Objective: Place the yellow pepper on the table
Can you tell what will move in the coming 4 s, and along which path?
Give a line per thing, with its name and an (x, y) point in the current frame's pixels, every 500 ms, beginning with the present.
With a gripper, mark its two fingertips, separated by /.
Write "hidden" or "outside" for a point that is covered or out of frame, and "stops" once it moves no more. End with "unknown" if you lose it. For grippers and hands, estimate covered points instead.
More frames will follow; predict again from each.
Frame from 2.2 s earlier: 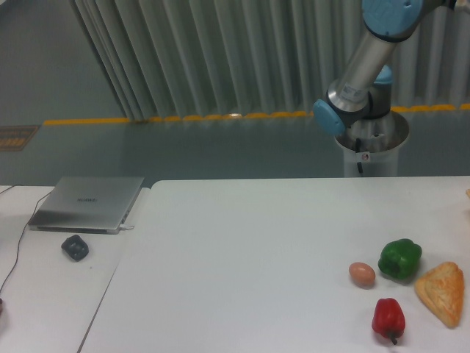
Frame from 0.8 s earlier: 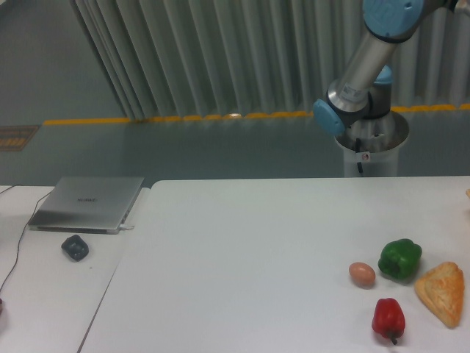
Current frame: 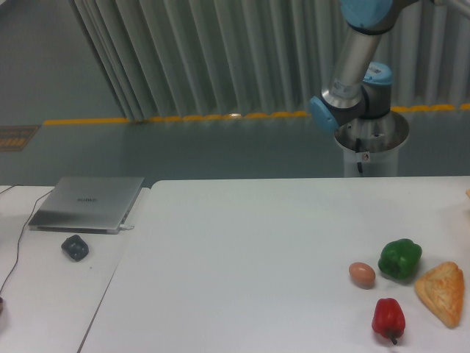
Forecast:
yellow bell pepper: hidden hidden hidden (448, 257) (421, 276) (416, 280) (406, 294) stops
gripper: outside outside outside (460, 266)/(435, 250) (433, 284)/(407, 268) (431, 287)/(404, 271) (442, 289)/(401, 266) (451, 286)/(409, 263) outside/(439, 248)

